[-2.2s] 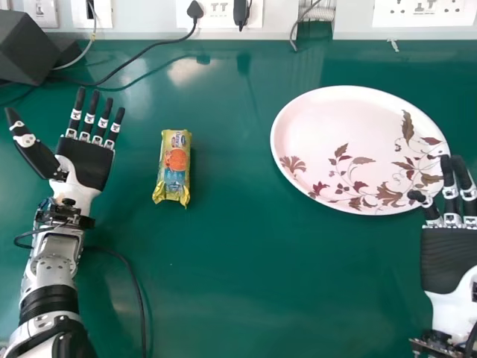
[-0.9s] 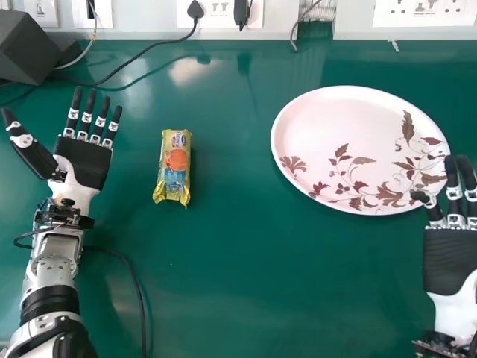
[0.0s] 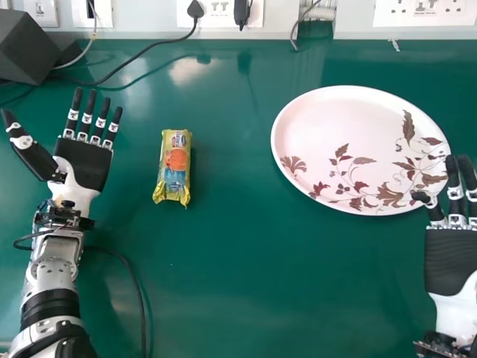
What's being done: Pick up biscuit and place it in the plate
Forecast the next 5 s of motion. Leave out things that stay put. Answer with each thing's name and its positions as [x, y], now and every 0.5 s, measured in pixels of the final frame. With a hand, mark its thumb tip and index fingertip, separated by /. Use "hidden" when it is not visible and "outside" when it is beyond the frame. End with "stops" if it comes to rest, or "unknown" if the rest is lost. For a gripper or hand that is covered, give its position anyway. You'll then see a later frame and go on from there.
left robot hand: [5, 111]/[79, 89] [7, 114]/[79, 93] [13, 117]/[81, 98] [37, 117]/[90, 108] [56, 119]/[95, 115] [70, 118]/[95, 114] [84, 115]/[93, 106] [101, 119]/[93, 102] [125, 125]/[102, 104] [144, 128]/[113, 106] [162, 133]/[126, 109]

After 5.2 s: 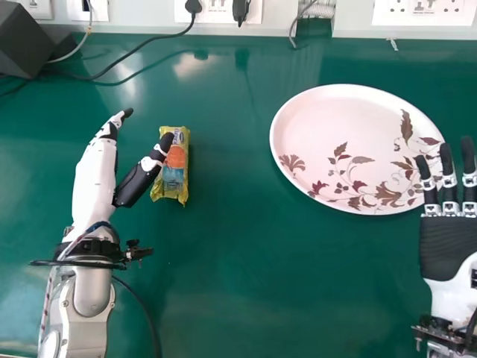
yellow biscuit packet: [173, 164] [173, 164] [173, 164] [173, 164] [162, 159] [160, 159] [160, 160] [160, 160] [160, 161] stops
left robot hand: [170, 134]/[131, 110] [179, 136]/[139, 114] [209, 140]/[167, 119] [230, 144]/[187, 124] [210, 140]/[165, 125] [192, 136]/[145, 125] [183, 133]/[135, 122] [189, 144]/[148, 136] [190, 152]/[150, 138] [191, 159]/[153, 141] [192, 167]/[155, 144]

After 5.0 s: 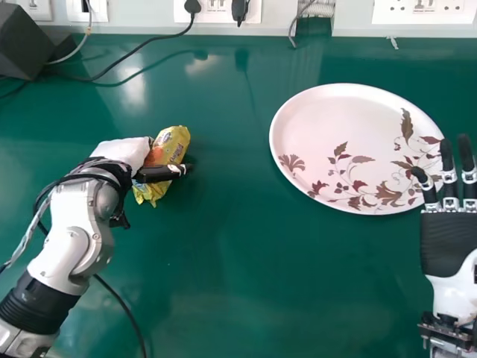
yellow biscuit packet: [162, 165] [166, 168] [170, 171] [170, 171] [170, 169] [172, 168] [178, 170] [190, 177] [195, 180] [195, 180] [199, 176]
left robot hand: [192, 167]/[155, 144] [190, 175]/[164, 146] [189, 184]/[172, 148] [184, 183]/[175, 148] [186, 183]/[178, 148] [188, 181]/[182, 147] [195, 183]/[188, 148] [208, 186]/[200, 151] [213, 189]/[204, 154] [212, 189]/[204, 154] [218, 184]/[207, 148]

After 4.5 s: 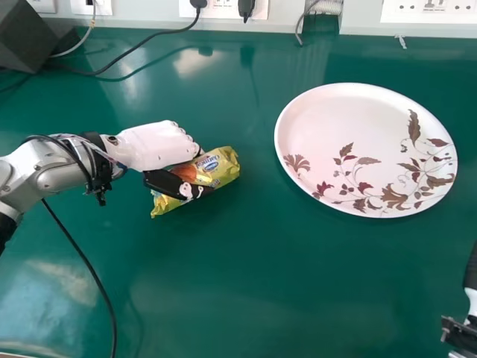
yellow biscuit packet: [195, 180] [199, 176] [215, 152] [221, 142] [227, 128] [244, 116] [267, 105] [289, 97] [311, 95] [333, 96] [352, 96]
left robot hand: [212, 189]/[204, 154] [218, 184]/[207, 148] [233, 159]/[219, 122] [241, 150]/[225, 110] [246, 134]/[228, 93] [264, 123]/[243, 80] [287, 113]/[266, 67] [309, 106]/[288, 59] [332, 106]/[313, 58] [355, 109]/[339, 60] [373, 108]/[358, 61]

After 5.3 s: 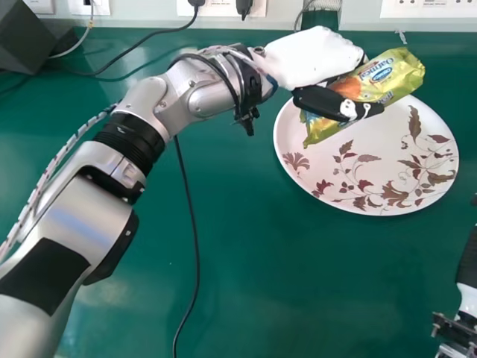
yellow biscuit packet: [361, 95] [361, 105] [357, 115] [356, 123] [352, 131] [345, 138] [340, 144] [335, 151] stops
left robot hand: [383, 107]/[368, 62] [384, 116]/[368, 74] [380, 126]/[365, 87] [378, 135]/[364, 97] [374, 141]/[360, 106] [367, 148]/[355, 114] [361, 155]/[350, 122] [354, 163]/[346, 131] [354, 164]/[346, 131] [353, 165]/[346, 132] [353, 169]/[347, 131]

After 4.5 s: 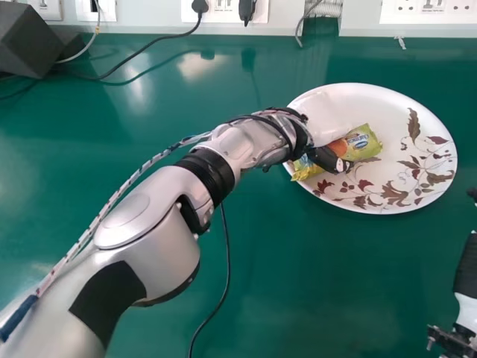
left robot hand: [353, 165]/[346, 132] [353, 169]/[347, 131] [352, 173]/[347, 130] [351, 176]/[347, 130] [349, 175]/[343, 129] [347, 173]/[338, 128] [349, 169]/[335, 122] [349, 157]/[335, 111] [349, 145]/[336, 101] [348, 134]/[335, 92] [346, 123]/[334, 84]

